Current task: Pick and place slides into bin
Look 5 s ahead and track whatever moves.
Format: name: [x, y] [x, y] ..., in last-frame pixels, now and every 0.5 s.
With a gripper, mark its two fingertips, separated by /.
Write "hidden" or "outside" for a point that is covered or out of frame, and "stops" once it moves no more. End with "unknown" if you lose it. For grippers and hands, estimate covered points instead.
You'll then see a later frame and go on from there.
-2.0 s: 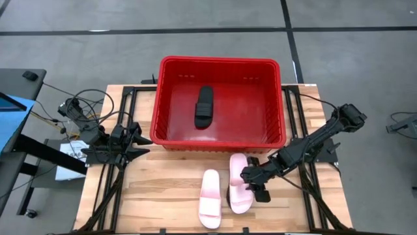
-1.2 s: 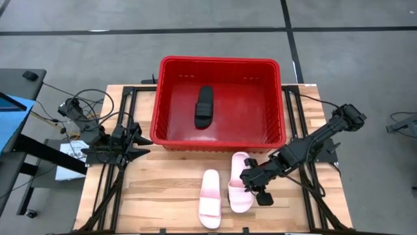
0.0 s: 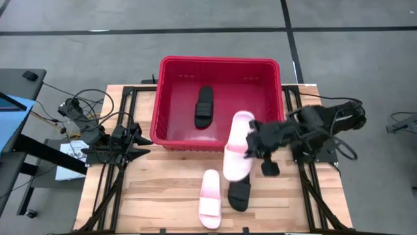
pink slide: [239, 146] [244, 112] [248, 91] [248, 97] [249, 102] [250, 108] stops
robot's right gripper: [244, 156]/[244, 156] [249, 122]/[249, 122] [254, 97]/[254, 97] [256, 101]/[256, 101] [252, 105]/[252, 105] [252, 109]/[252, 109] [252, 111]/[252, 111] stops

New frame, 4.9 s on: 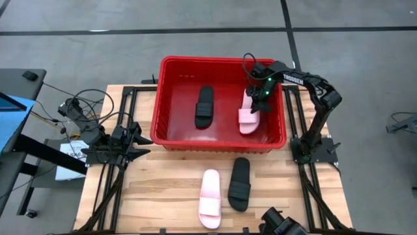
robot's right gripper: [250, 113]/[250, 112] [249, 111]/[249, 110] [250, 111]/[250, 110] [251, 110]/[251, 108] [251, 109]/[250, 107] [251, 111]/[251, 104] [248, 106]/[247, 99] [239, 95]/[238, 86] [250, 102]/[250, 91] [258, 129]/[259, 117] [254, 166]/[256, 154]

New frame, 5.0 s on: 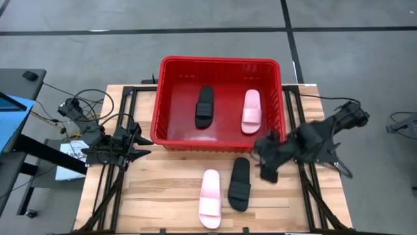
robot's left gripper: [154, 144]/[151, 152] [154, 144]/[151, 152] [157, 154]/[153, 161] [181, 179]/[179, 188] [198, 186]/[196, 195] [206, 170]/[207, 177] [210, 169]/[210, 177] [209, 168]/[209, 175] [209, 170]/[209, 175] stops
robot's right gripper: [254, 166]/[256, 154] [232, 197]/[233, 185] [232, 213]/[232, 200] [256, 209]/[254, 196] [274, 209]/[271, 196] [283, 214]/[279, 200] [286, 214]/[283, 200] stops

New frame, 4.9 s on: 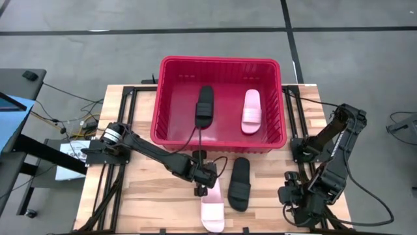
pink slide: [212, 202] [212, 199] [212, 199] [212, 189] [214, 181] [214, 179] [216, 174] [217, 172] [217, 171] [211, 168] [209, 166]
robot's left gripper: [208, 174]/[208, 174] [213, 171]/[213, 171] [213, 170]/[213, 170] [211, 168]/[211, 168] [213, 164]/[213, 164] [213, 164]/[213, 164] [213, 161]/[213, 161] [215, 158]/[215, 158] stops
robot's right gripper: [287, 211]/[284, 197] [279, 217]/[275, 203] [270, 215]/[263, 201] [268, 213]/[262, 200] [261, 212]/[255, 198] [250, 198]/[244, 185] [249, 199]/[243, 186] [244, 200]/[237, 188] [235, 191]/[229, 178] [233, 189]/[227, 176] [240, 198]/[234, 187]

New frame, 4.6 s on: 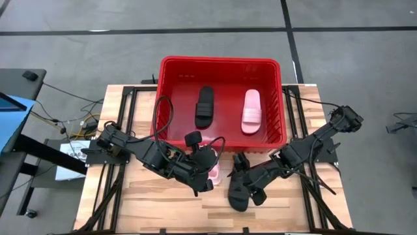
pink slide: [210, 167] [209, 166] [207, 164] [207, 163] [207, 161] [207, 160] [210, 148] [217, 123] [225, 98] [227, 86] [230, 93]
robot's left gripper: [216, 157]/[216, 157] [214, 156]/[214, 156] [204, 156]/[204, 156] [187, 155]/[187, 155] [186, 155]/[186, 155] [187, 155]/[187, 155] [187, 155]/[187, 155] [175, 154]/[175, 154] [155, 134]/[155, 134] [142, 105]/[142, 105] [132, 84]/[132, 84]
robot's right gripper: [234, 190]/[228, 177] [241, 199]/[234, 188] [228, 190]/[222, 180] [219, 175]/[214, 164] [219, 182]/[212, 171] [213, 173]/[212, 171] [211, 169]/[211, 169] [220, 132]/[220, 131] [227, 98]/[227, 98] [227, 94]/[227, 94] [229, 98]/[229, 98]

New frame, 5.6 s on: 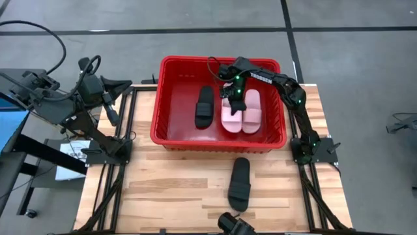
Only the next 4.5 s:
pink slide: [231, 107] [233, 107] [233, 109] [232, 112] [231, 114] stops
robot's left gripper: [132, 82]/[132, 82] [133, 83]/[133, 83] [134, 85]/[134, 85] [136, 86]/[136, 86] [136, 86]/[136, 86] [136, 86]/[136, 86] [136, 86]/[136, 86] [136, 87]/[136, 87] stops
robot's right gripper: [232, 114]/[232, 114] [232, 113]/[232, 113] [233, 116]/[233, 116] [232, 116]/[232, 115] [231, 115]/[231, 113] [231, 115]/[231, 111] [235, 104]/[234, 100] [239, 83]/[240, 77] [251, 119]/[252, 112] [257, 164]/[259, 156]

